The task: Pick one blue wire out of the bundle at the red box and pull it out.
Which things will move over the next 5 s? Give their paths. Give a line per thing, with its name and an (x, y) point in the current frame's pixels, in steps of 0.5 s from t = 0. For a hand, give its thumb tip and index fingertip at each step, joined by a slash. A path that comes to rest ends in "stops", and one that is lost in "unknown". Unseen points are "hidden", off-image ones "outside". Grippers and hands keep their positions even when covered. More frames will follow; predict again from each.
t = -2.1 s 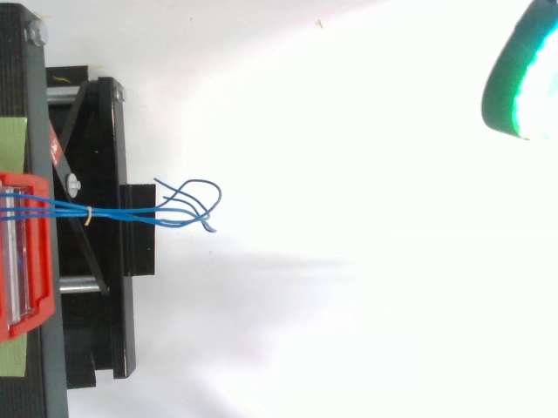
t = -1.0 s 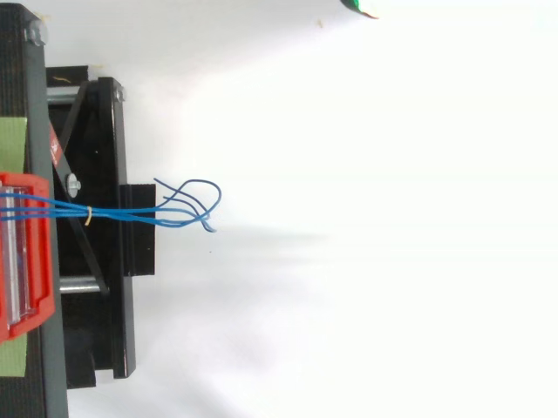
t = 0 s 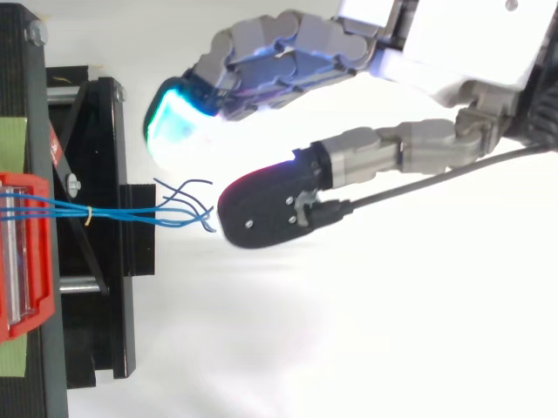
blue wire with tan band: (120, 215) (120, 215) (120, 215) (121, 218) (122, 223) (122, 220) (122, 218) (121, 217) (120, 216) (122, 226) (124, 228)
plain blue wire: (126, 211) (126, 211) (126, 211) (127, 214) (128, 219) (128, 216) (128, 214) (127, 213) (126, 212) (127, 227) (129, 230)
plain blue wire: (122, 218) (122, 218) (122, 218) (123, 221) (124, 225) (124, 223) (123, 221) (123, 220) (122, 219) (123, 230) (124, 232)
robot hand with glowing fingertips: (220, 212)/(170, 168) (175, 229)/(126, 183) (174, 225)/(134, 181) (165, 239)/(128, 194) (153, 263)/(117, 217) (138, 272)/(98, 225) (126, 271)/(90, 227) (116, 270)/(85, 229) (105, 268)/(80, 230) (105, 257)/(81, 241) (102, 253)/(83, 245)

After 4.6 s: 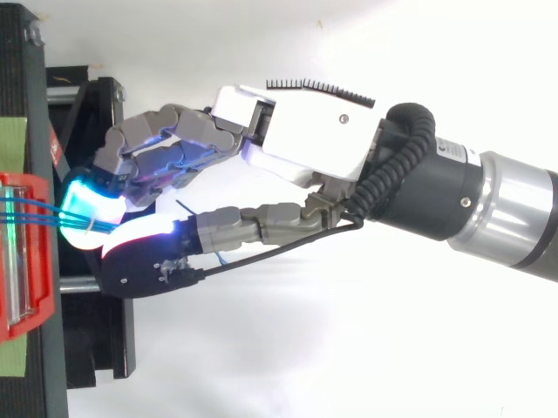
blue wire with tan band: (122, 228) (125, 228) (128, 227) (133, 227) (161, 218) (169, 216) (170, 212) (171, 210) (171, 208) (172, 204) (173, 201)
plain blue wire: (127, 230) (129, 229) (132, 229) (137, 227) (164, 223) (171, 223) (172, 219) (172, 217) (173, 215) (173, 212) (173, 210)
plain blue wire: (123, 233) (125, 232) (128, 232) (133, 232) (161, 227) (168, 228) (169, 225) (170, 225) (170, 225) (171, 223) (171, 221)
robot hand with glowing fingertips: (105, 255)/(81, 243) (101, 252)/(84, 245) (99, 250)/(88, 248) (106, 252)/(97, 249) (168, 252)/(165, 245) (184, 256)/(178, 248) (189, 261)/(180, 246) (198, 271)/(181, 246) (207, 282)/(183, 245) (194, 263)/(187, 242) (199, 265)/(189, 238)

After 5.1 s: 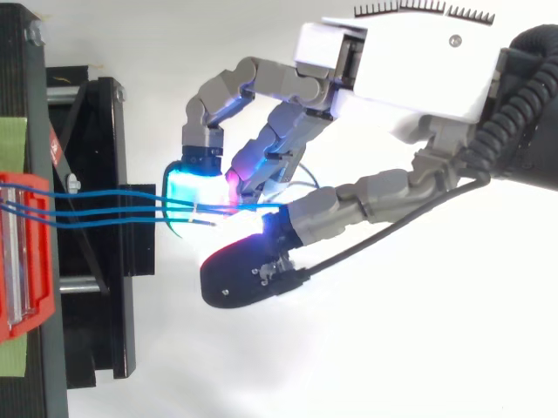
robot hand with glowing fingertips: (201, 267)/(189, 238) (194, 262)/(190, 237) (188, 257)/(191, 236) (189, 255)/(192, 236) (198, 265)/(193, 237) (195, 261)/(193, 236) (189, 252)/(192, 234) (189, 248)/(192, 232) (188, 245)/(193, 230) (200, 256)/(192, 231) (206, 261)/(192, 232)

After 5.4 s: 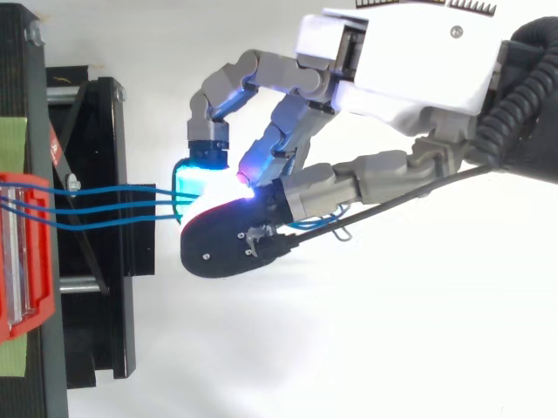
plain blue wire: (173, 217) (173, 219) (171, 228) (169, 236) stops
robot hand with glowing fingertips: (183, 233)/(197, 232) (186, 236)/(198, 232) (199, 251)/(192, 230) (205, 261)/(184, 228) (192, 248)/(190, 229) (189, 240)/(196, 229) (193, 245)/(199, 229) (197, 249)/(202, 229) (189, 233)/(203, 225) (180, 219)/(202, 221) (183, 226)/(200, 221)

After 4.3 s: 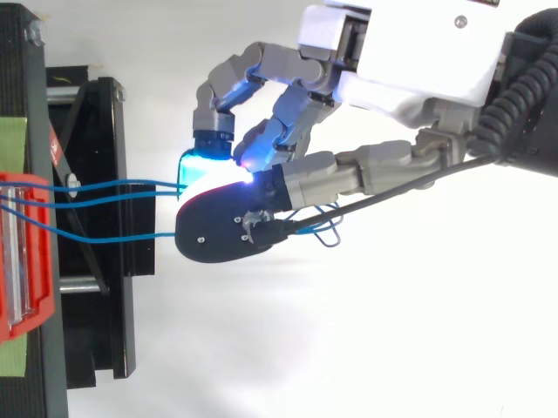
plain blue wire: (177, 194) (177, 198) (178, 201) (177, 205) (176, 206) (177, 206) (176, 208) (176, 215) (173, 230) (172, 233) (172, 226)
plain blue wire: (170, 234) (170, 235) (171, 236) (171, 234) (171, 232) (171, 232) (171, 232) (170, 237) (167, 246) (166, 248) (166, 242)
robot hand with glowing fingertips: (179, 216)/(203, 221) (182, 223)/(201, 221) (185, 230)/(199, 220) (192, 241)/(197, 220) (198, 253)/(192, 218) (186, 235)/(193, 218) (188, 232)/(192, 218) (203, 252)/(189, 216) (206, 256)/(187, 214) (190, 230)/(188, 211) (180, 209)/(194, 209)

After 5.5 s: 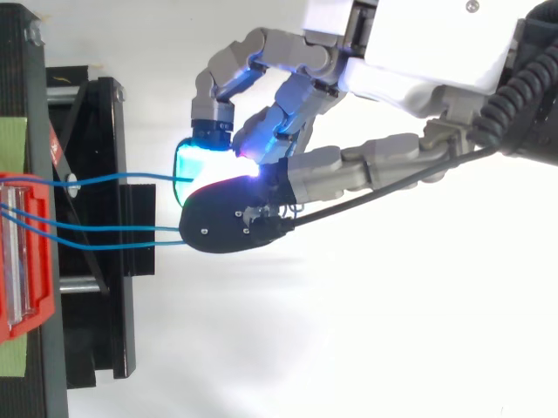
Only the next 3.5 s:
blue wire with tan band: (175, 179) (176, 176) (184, 155) (190, 129) (194, 108) stops
plain blue wire: (173, 229) (173, 229) (174, 228) (174, 219) stops
plain blue wire: (167, 244) (167, 244) (167, 241) (167, 233) stops
robot hand with glowing fingertips: (182, 210)/(196, 207) (187, 209)/(201, 205) (221, 186)/(228, 185) (245, 154)/(248, 158) (254, 125)/(261, 131) stops

